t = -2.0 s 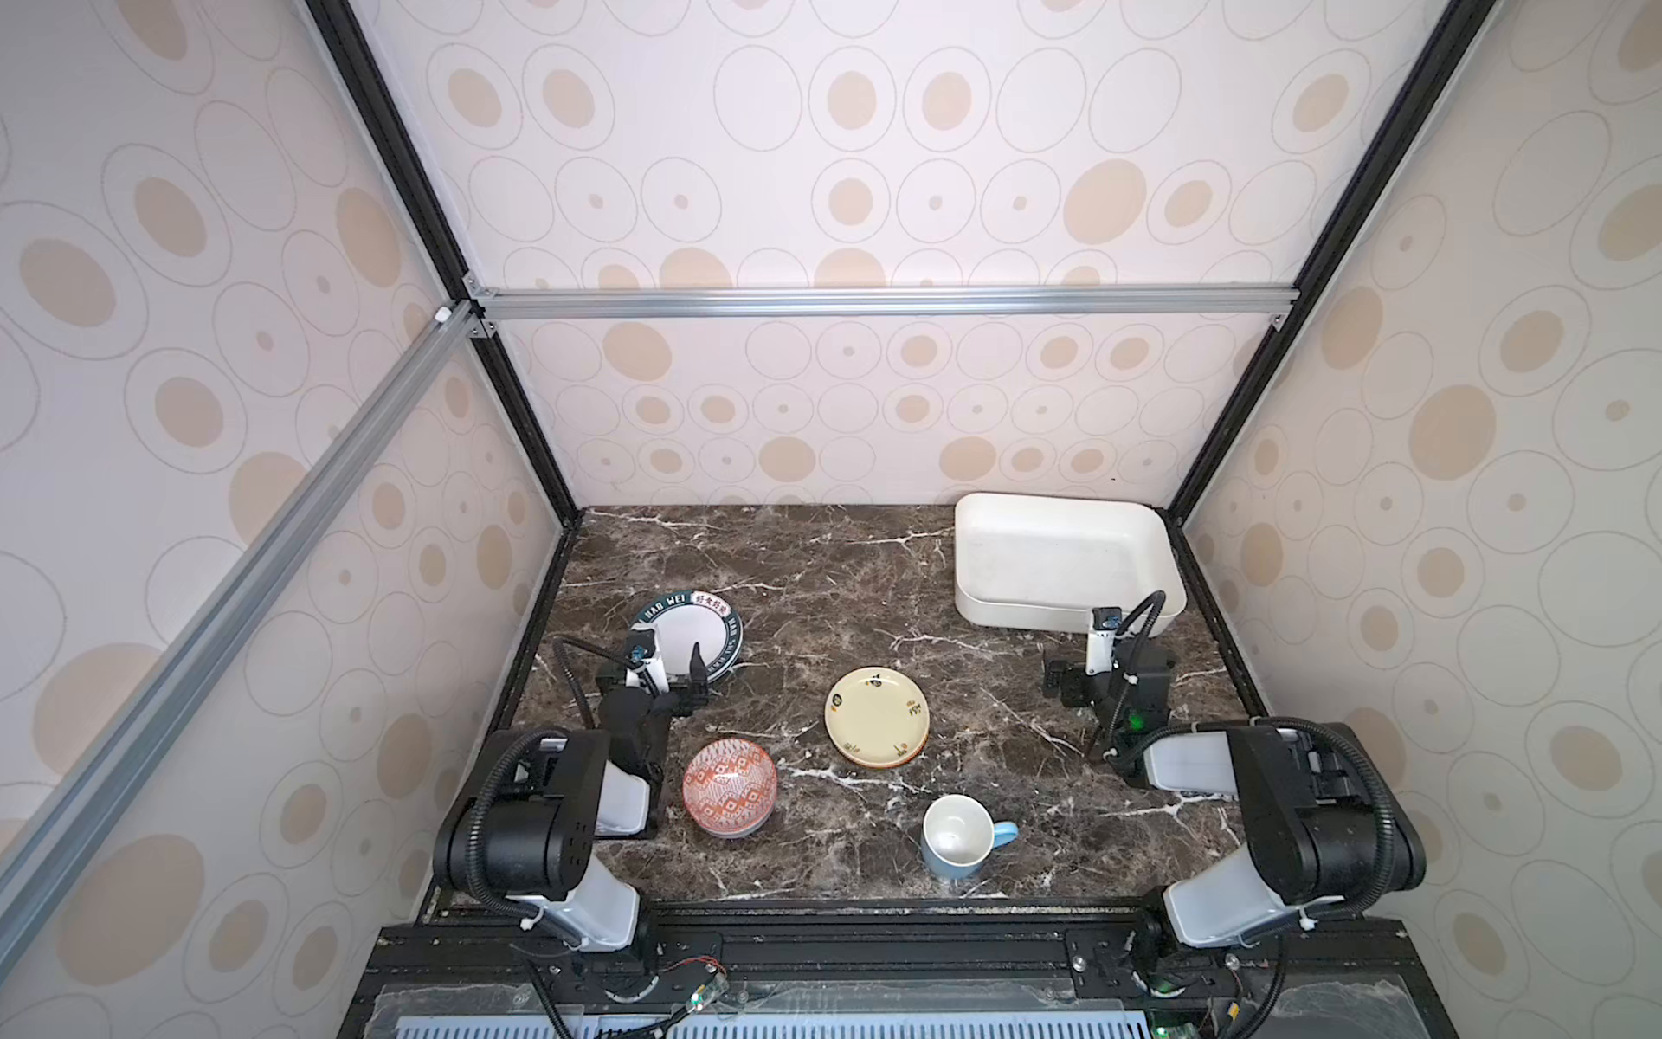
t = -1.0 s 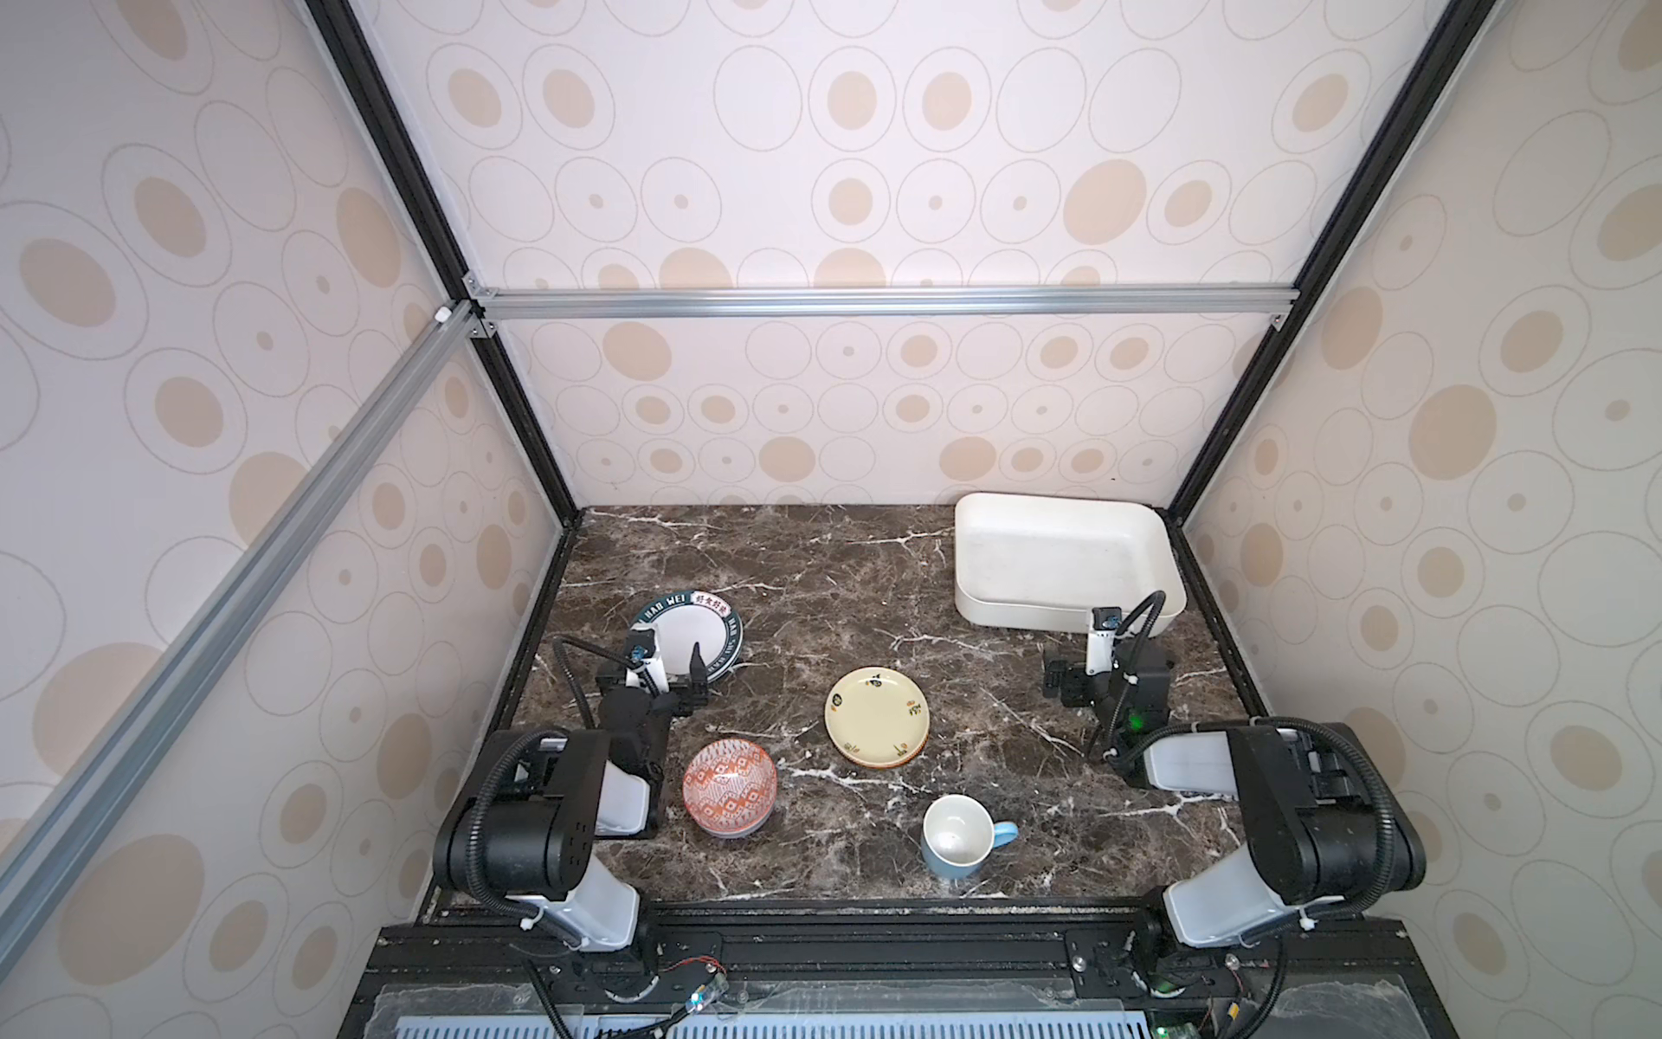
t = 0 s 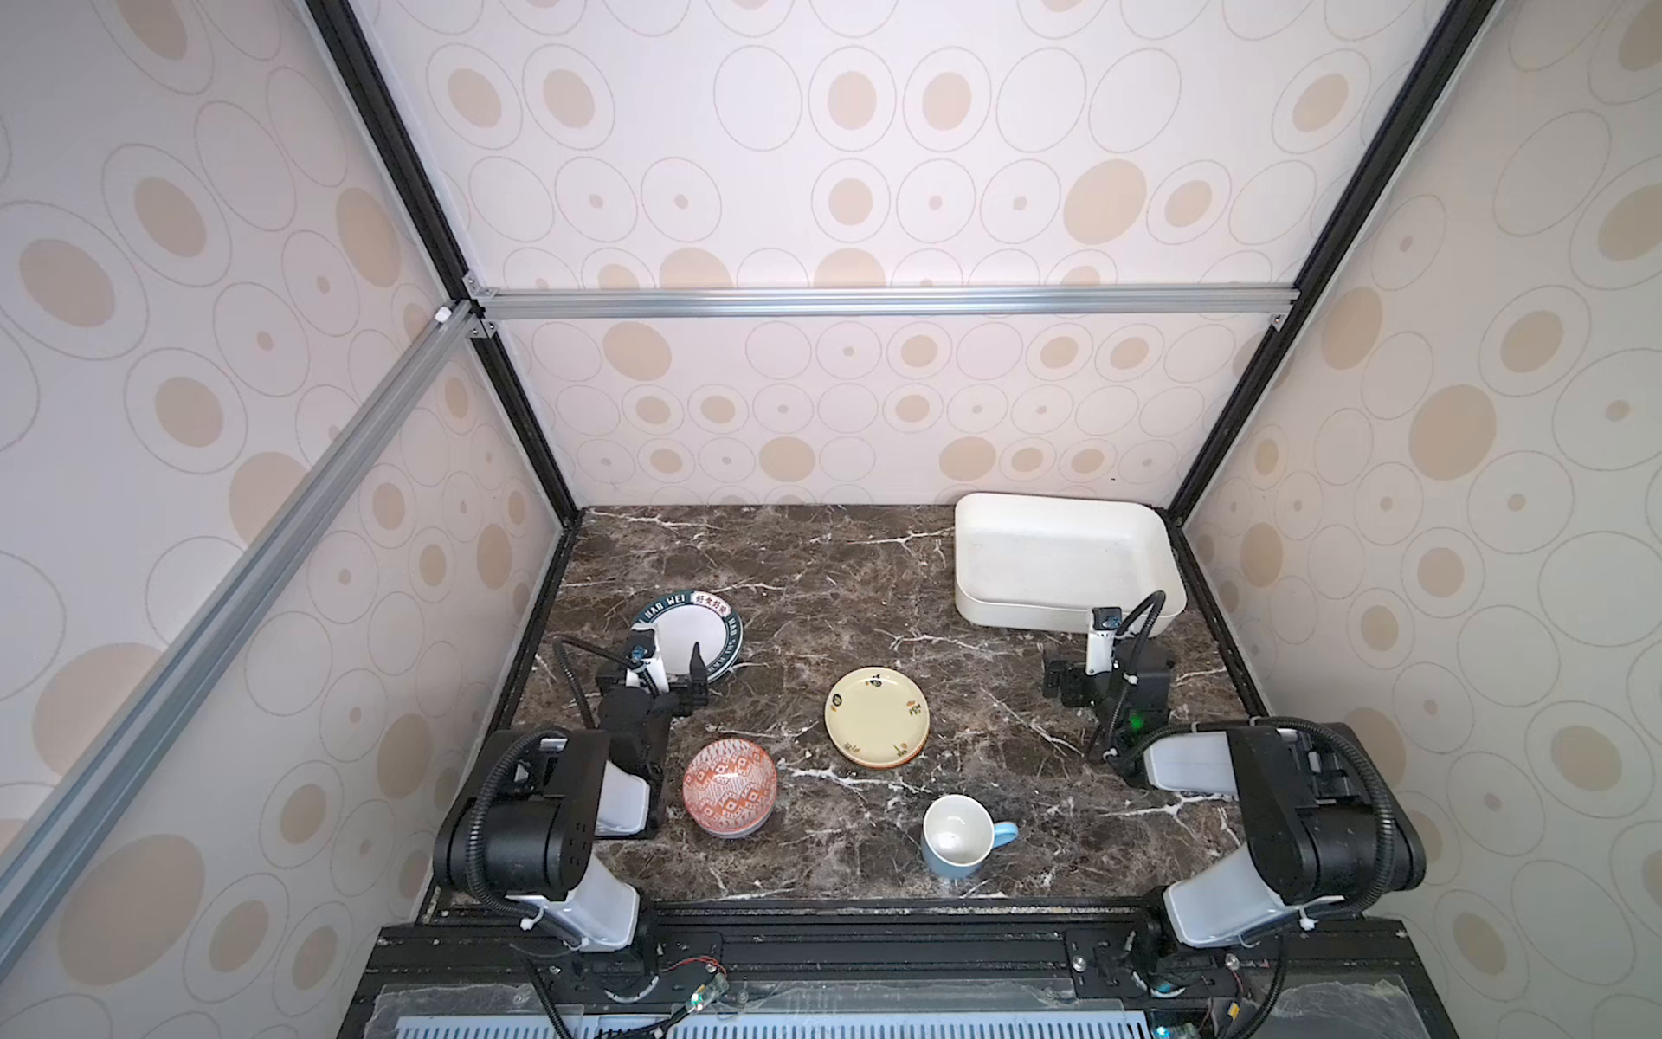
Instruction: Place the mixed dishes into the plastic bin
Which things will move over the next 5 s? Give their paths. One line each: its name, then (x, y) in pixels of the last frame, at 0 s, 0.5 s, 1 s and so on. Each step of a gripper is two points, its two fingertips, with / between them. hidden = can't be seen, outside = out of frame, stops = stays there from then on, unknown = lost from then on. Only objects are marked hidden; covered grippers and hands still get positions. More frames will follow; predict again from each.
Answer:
white plastic bin: (1067, 561) (1067, 561) (1067, 561) (1067, 561) (1067, 563) (1012, 572) (969, 588) stops
robot's left gripper: (628, 649)/(694, 647) (629, 648)/(696, 647) (617, 536)/(690, 537) (629, 537)/(697, 533) (615, 578)/(686, 573) (611, 584)/(682, 578) (610, 606)/(680, 600) (587, 636)/(651, 618) (595, 632)/(650, 610) (620, 643)/(667, 620) (649, 639)/(691, 620)
robot's right gripper: (1047, 652)/(1108, 650) (1046, 656)/(1107, 653) (1081, 566)/(1154, 569) (962, 584)/(1011, 582) (923, 584)/(966, 586) (851, 592)/(893, 593) (814, 621)/(851, 620) (791, 601)/(830, 594) (785, 603)/(824, 591) (798, 612)/(837, 599) (816, 612)/(855, 601)

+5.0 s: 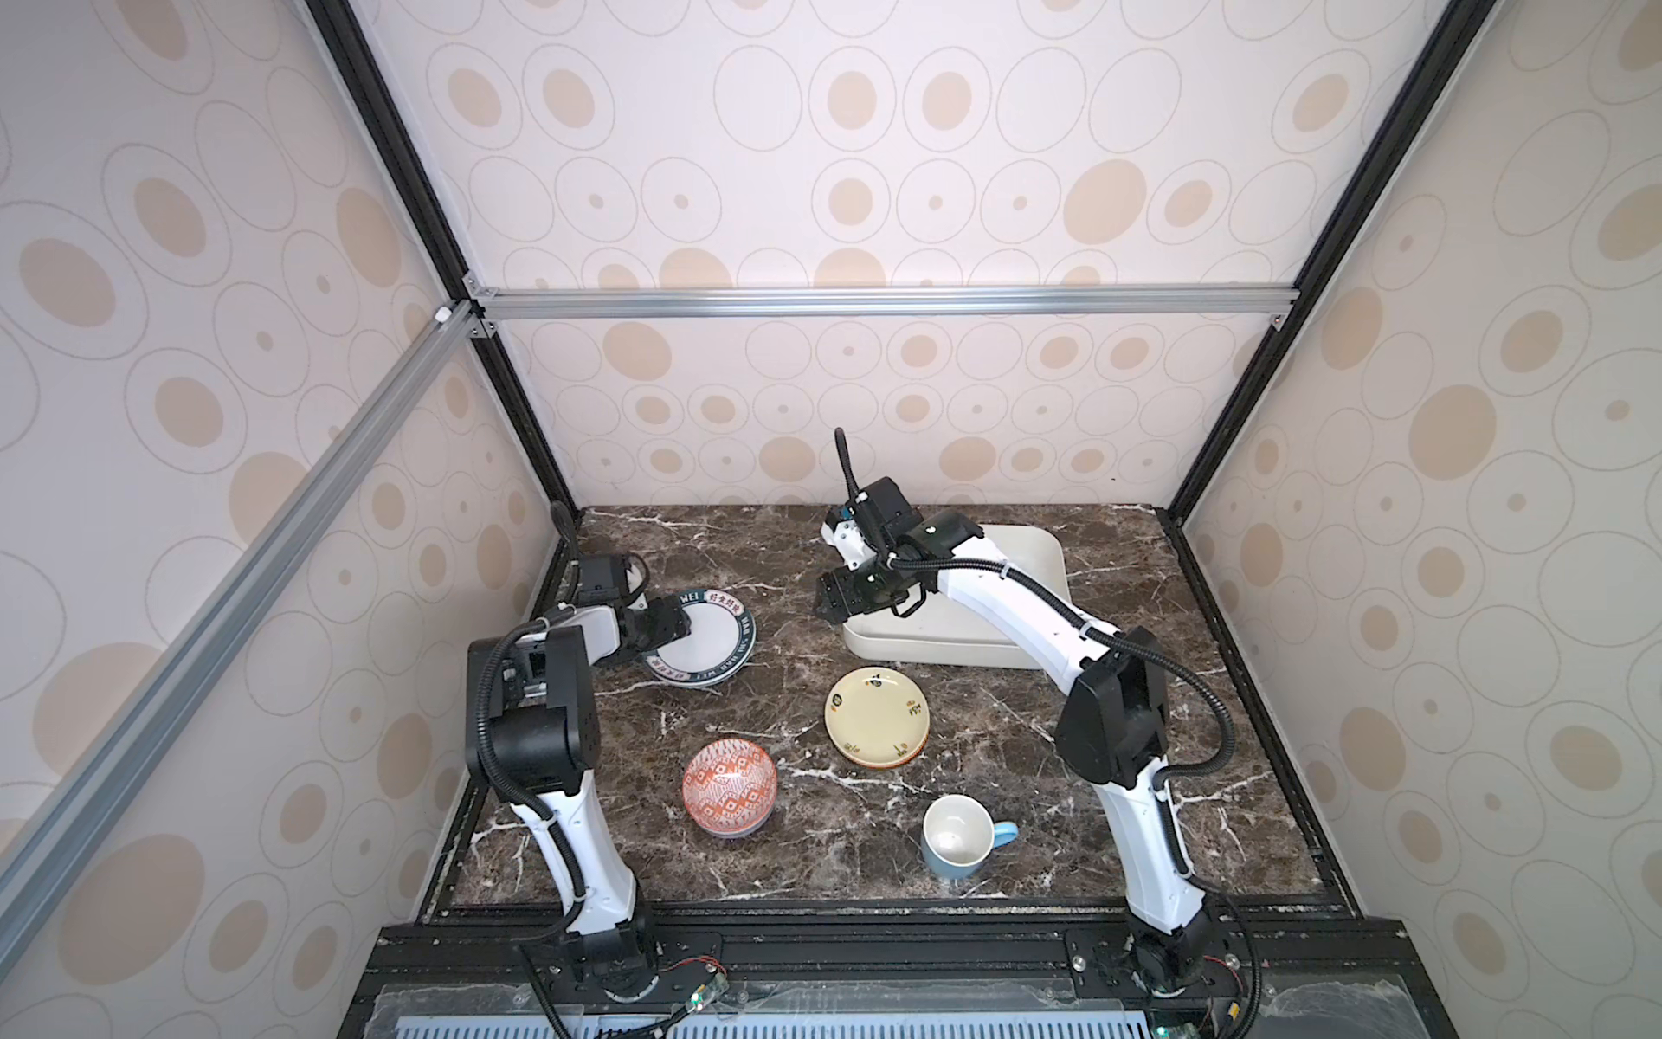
white plate with lettered green rim: (699, 634) (748, 629) stops
robot's left gripper: (649, 639)/(691, 620) (697, 630)/(737, 616) (681, 611)/(727, 598) (678, 616)/(724, 604) (686, 625)/(724, 615) (693, 642)/(725, 634) (689, 643)/(719, 635) (691, 623)/(712, 617) stops
robot's right gripper: (816, 612)/(855, 601) (800, 606)/(833, 596) (782, 646)/(813, 639) stops

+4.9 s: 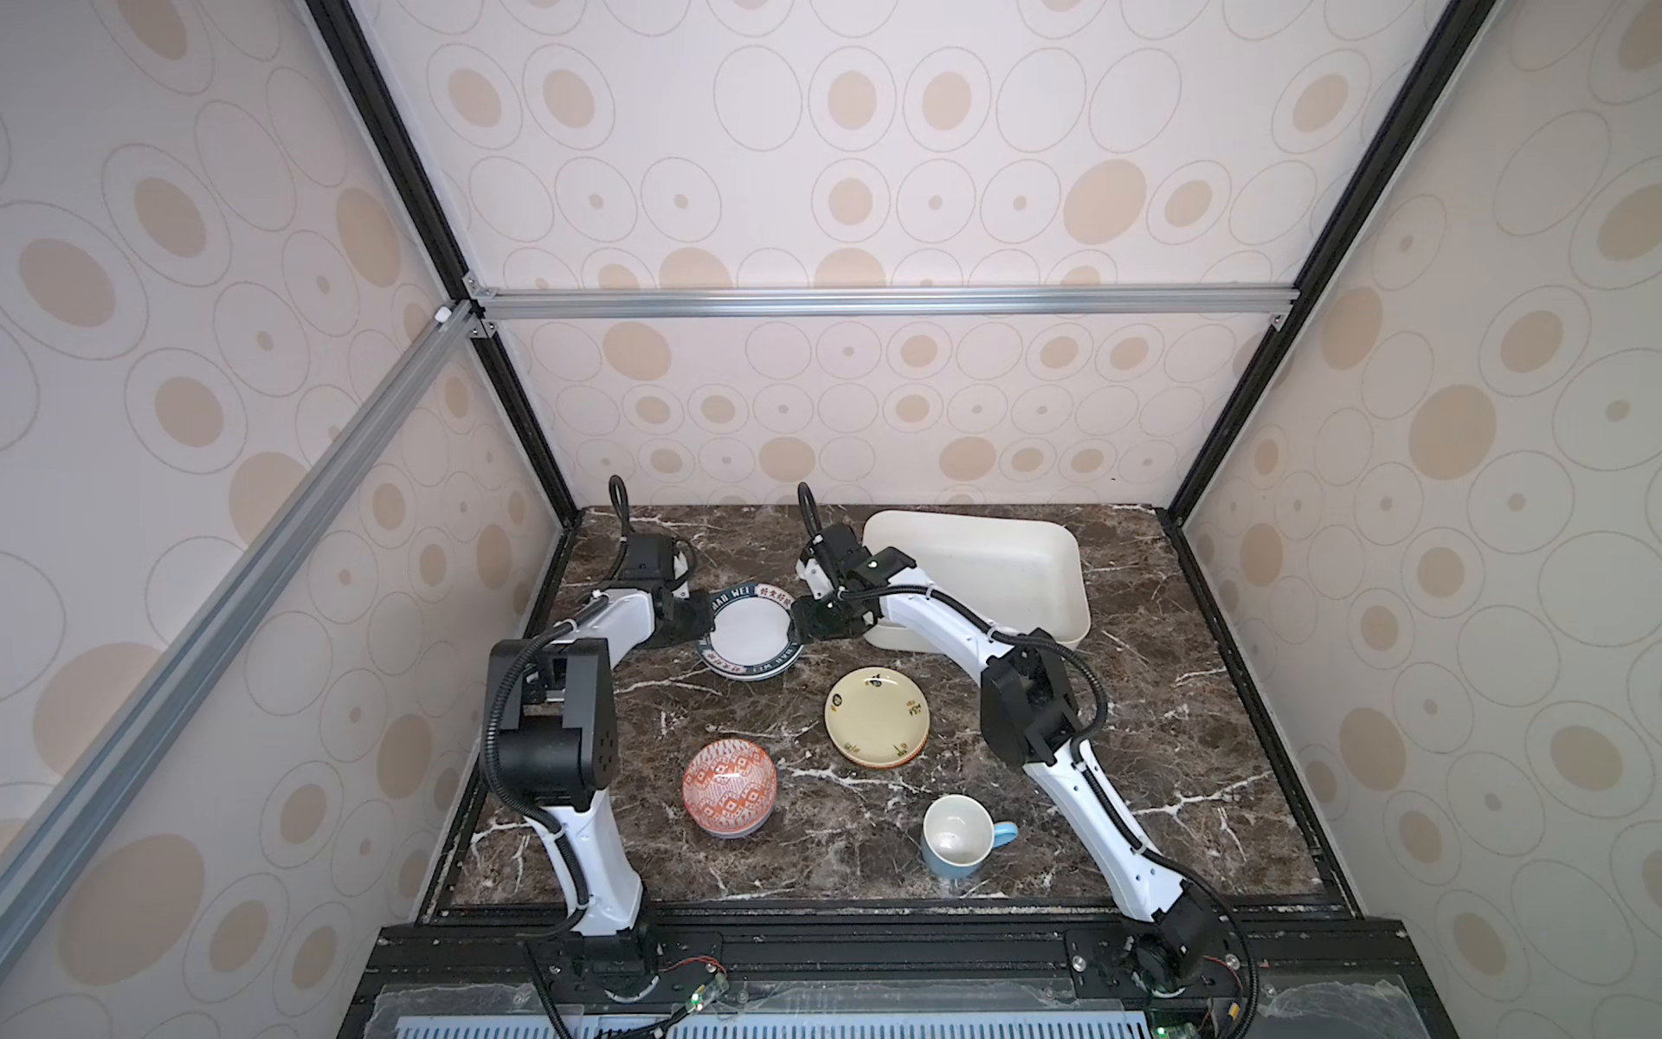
robot's right gripper: (791, 636)/(818, 633) (791, 636)/(818, 633) (791, 636)/(819, 633) (791, 636)/(819, 633) (792, 636)/(819, 632) (795, 634)/(823, 631) (797, 633)/(821, 630) (801, 630)/(817, 629) (814, 618)/(820, 618) stops

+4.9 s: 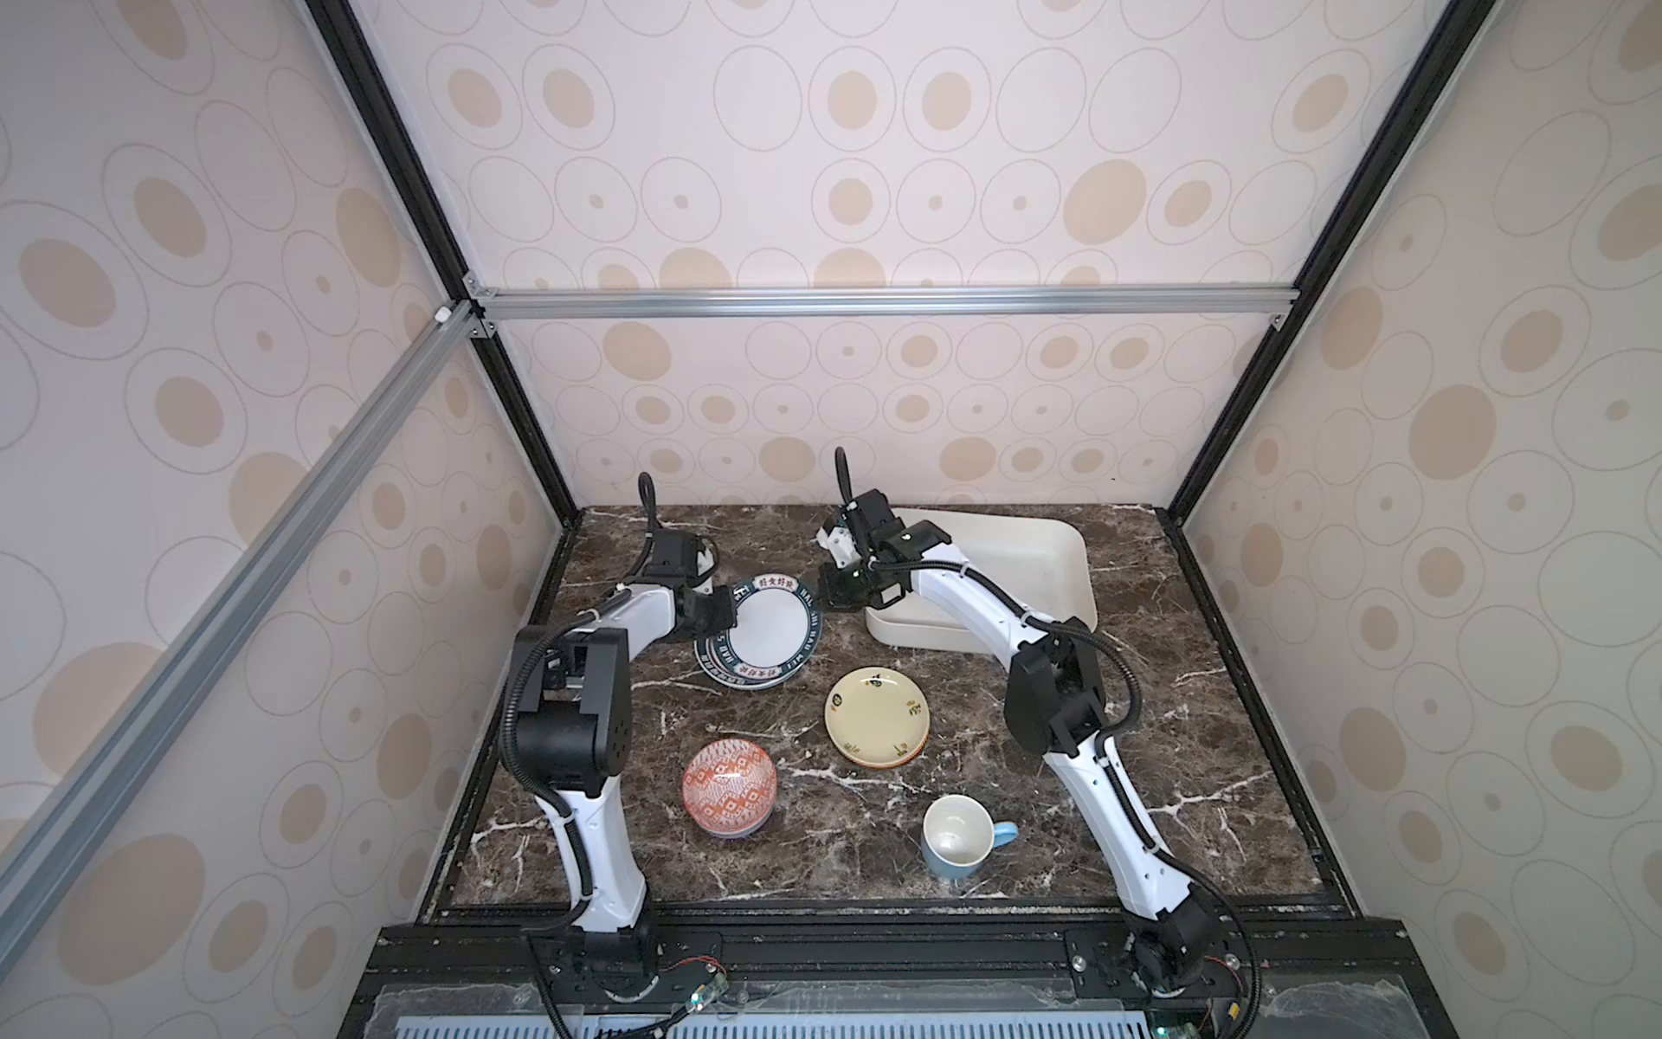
white plate with lettered green rim: (769, 626) (774, 631) (771, 633) (772, 616) (789, 579) (864, 534) (883, 554) (903, 574) (922, 593) stops
robot's left gripper: (726, 620)/(728, 619) (723, 608)/(725, 608) (707, 602)/(709, 602) (707, 605)/(709, 605) (675, 581)/(676, 580) (667, 574)/(668, 574) (702, 577)/(704, 576) (792, 560)/(794, 560) (785, 567)/(792, 565) (697, 594)/(713, 589) (684, 622)/(710, 614)
robot's right gripper: (815, 607)/(816, 607) (819, 612)/(821, 612) (821, 615)/(822, 615) (822, 600)/(823, 600) (841, 566)/(842, 566) (925, 528)/(926, 528) (979, 558)/(980, 559) (976, 571)/(977, 572) (971, 594)/(974, 597) (941, 559)/(989, 567) (834, 544)/(868, 537)

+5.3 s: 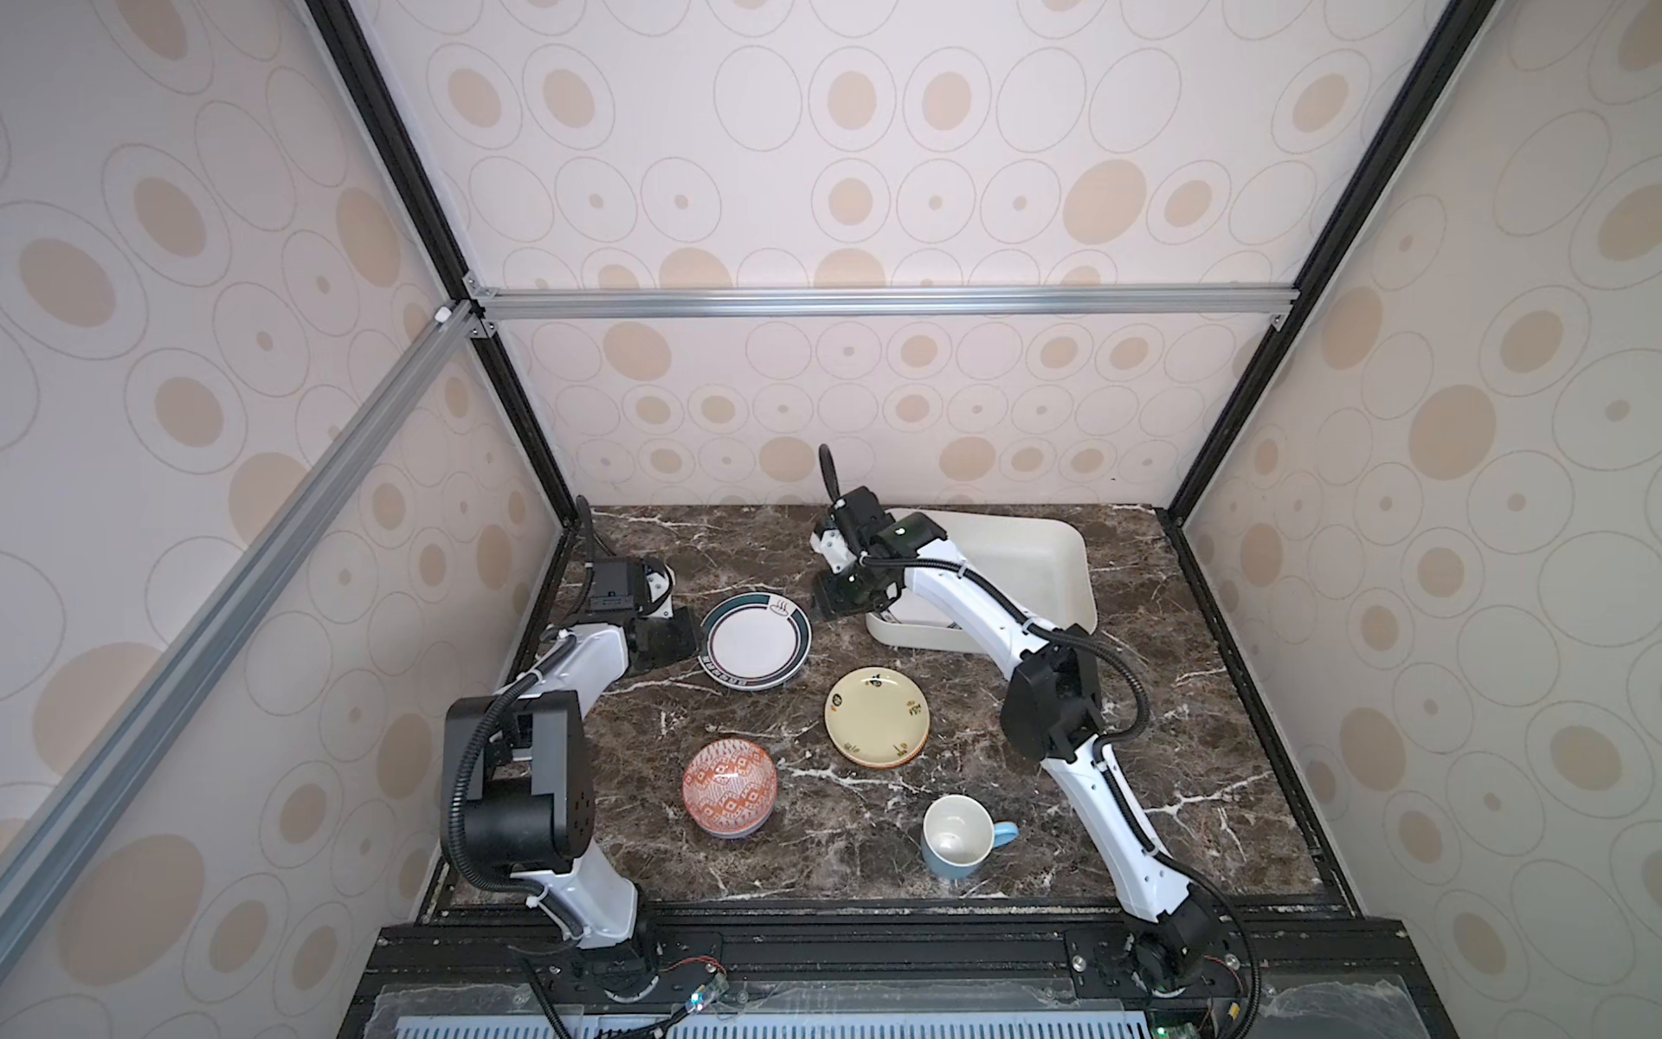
white plate with green and red rings: (753, 639) (753, 639) (754, 639) (757, 638) (765, 631) (770, 629) (775, 624) (782, 616) stops
robot's left gripper: (693, 641)/(705, 637) (690, 650)/(698, 648) (691, 642)/(698, 639) (701, 636)/(706, 634) (715, 630)/(719, 629) (719, 628)/(722, 627) (725, 626)/(726, 625) (730, 623)/(731, 623) (730, 625)/(732, 624) (729, 626)/(732, 625) (700, 618)/(713, 614)
robot's right gripper: (809, 614)/(834, 609) (794, 628)/(819, 625) (798, 623)/(823, 621) (806, 621)/(832, 619) (809, 636)/(831, 635) (810, 635)/(831, 633) (819, 629)/(832, 628) (829, 615)/(833, 615) (829, 607)/(832, 607) stops

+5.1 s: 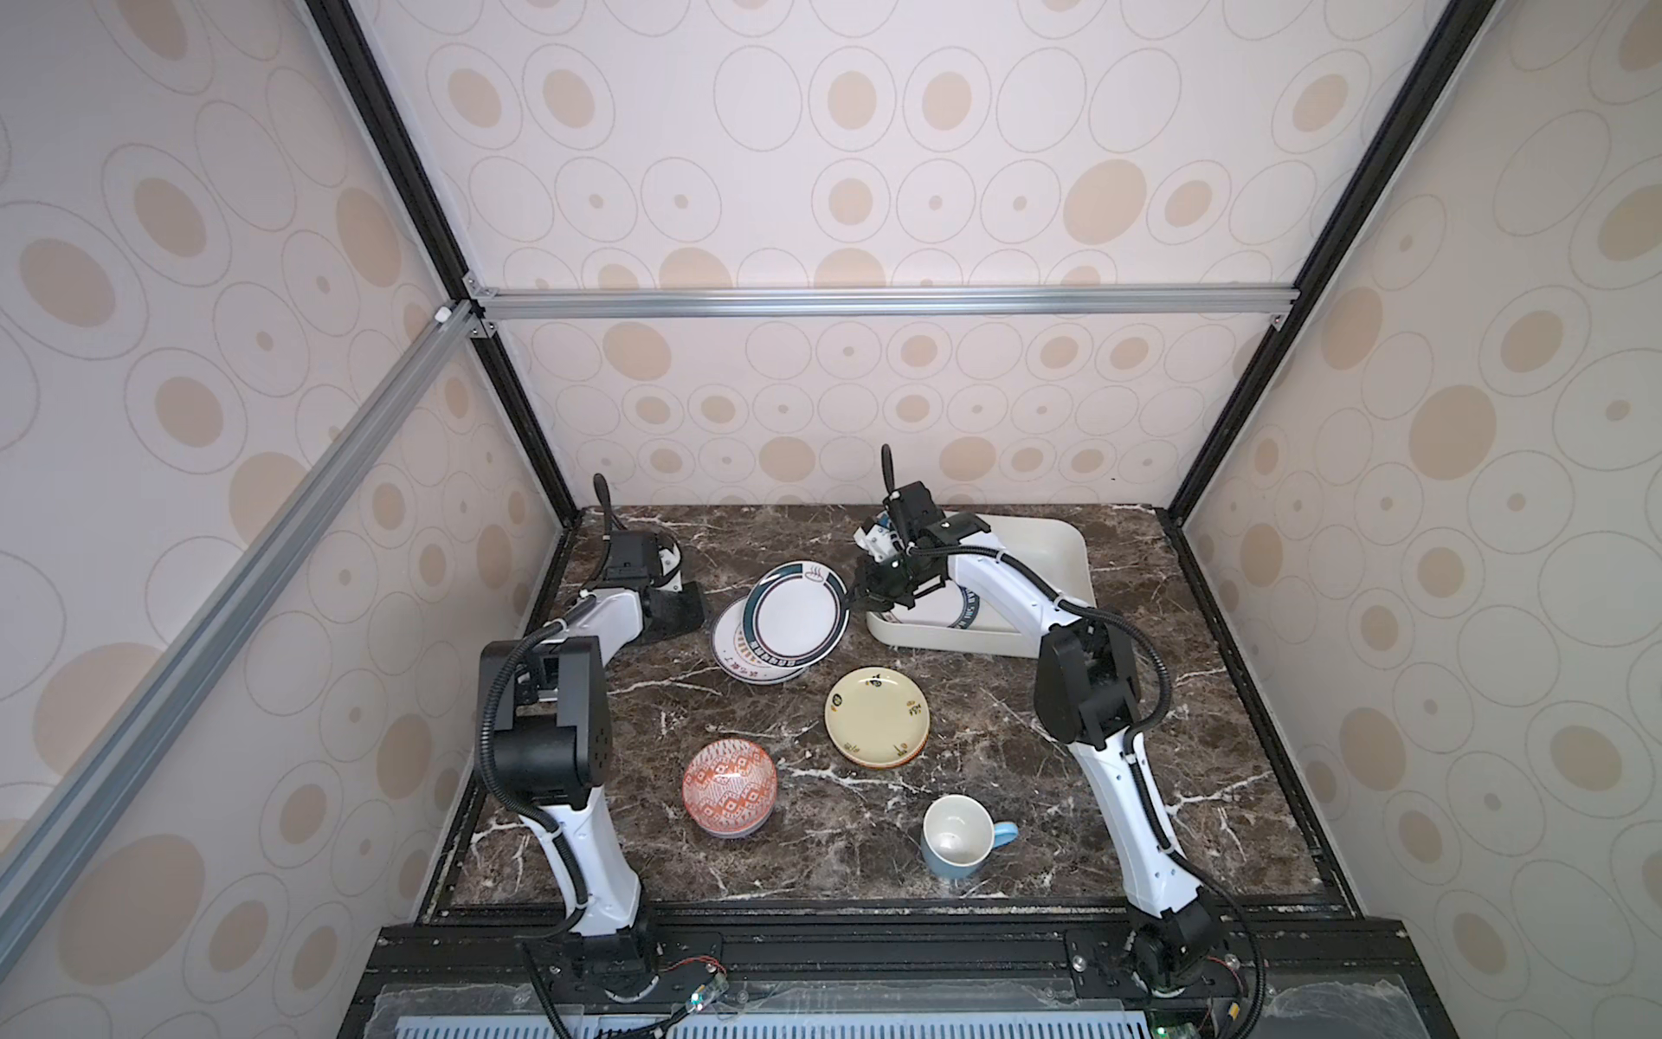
white plate with green and red rings: (795, 613) (810, 582) (857, 543) (896, 558) (935, 574) (929, 590) stops
robot's left gripper: (697, 617)/(712, 612) (689, 614)/(705, 608) (688, 606)/(704, 600) (694, 594)/(711, 587) (776, 542)/(794, 539) (780, 543)/(799, 540) (778, 551)/(797, 548) (774, 565)/(794, 562) (721, 603)/(741, 598) (697, 628)/(710, 625) (697, 627)/(709, 623)
robot's right gripper: (843, 605)/(844, 605) (842, 585)/(844, 585) (910, 546)/(911, 547) (987, 556)/(989, 558) (985, 579)/(986, 580) (977, 598)/(978, 600) (953, 596)/(967, 606) (962, 598)/(982, 607) (908, 545)/(929, 549) (801, 633)/(823, 631) (810, 636)/(833, 632)

